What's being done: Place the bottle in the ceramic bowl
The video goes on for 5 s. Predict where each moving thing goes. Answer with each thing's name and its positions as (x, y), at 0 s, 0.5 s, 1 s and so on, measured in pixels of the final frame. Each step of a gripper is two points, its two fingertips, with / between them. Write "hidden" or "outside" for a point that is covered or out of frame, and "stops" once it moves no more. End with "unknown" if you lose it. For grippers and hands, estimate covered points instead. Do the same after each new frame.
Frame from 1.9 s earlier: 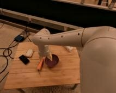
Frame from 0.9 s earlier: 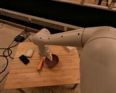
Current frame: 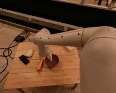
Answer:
robot's right gripper: (41, 62)/(52, 61) (41, 62)/(52, 61) (41, 62)/(52, 61) (41, 62)/(52, 61) (46, 57)/(57, 56) (53, 52)/(63, 50) (59, 49)/(68, 46) (63, 47)/(70, 44) (64, 47)/(71, 43) (65, 49)/(71, 45) (66, 49)/(73, 45)

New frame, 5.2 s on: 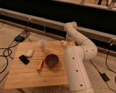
small white bottle: (67, 46) (67, 46) (67, 46) (67, 46) (66, 46) (65, 46) (65, 43) (64, 41) (64, 41) (64, 42) (63, 44)
robot's right gripper: (66, 49)/(72, 45) (66, 50)/(72, 46) (66, 51)/(72, 48) (68, 50)/(69, 49) (67, 49)/(68, 48) (67, 48)/(67, 48) (66, 46)/(66, 46) (66, 44)/(66, 44) (66, 45)/(66, 45) (66, 46)/(66, 46) (65, 48)/(65, 48)

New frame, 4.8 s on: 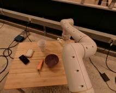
small white bottle: (63, 43) (62, 46) (60, 48) (57, 50) (55, 52) (53, 54) (51, 54) (50, 55) (50, 56) (50, 57) (50, 57)
robot's right gripper: (65, 47)/(66, 47) (64, 49)/(65, 49) (62, 52)/(62, 51) (59, 53)/(60, 53) (57, 55)/(57, 55) (55, 57)/(55, 57) (53, 57)/(54, 57) (53, 58)/(53, 57) (52, 59)/(53, 59) (52, 60)/(53, 60) (50, 63)/(55, 58)

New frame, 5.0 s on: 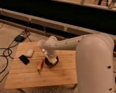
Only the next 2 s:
robot's right gripper: (50, 63)/(55, 58) (49, 64)/(57, 56) (49, 64)/(57, 56) (49, 62)/(57, 55) (50, 61)/(59, 54)

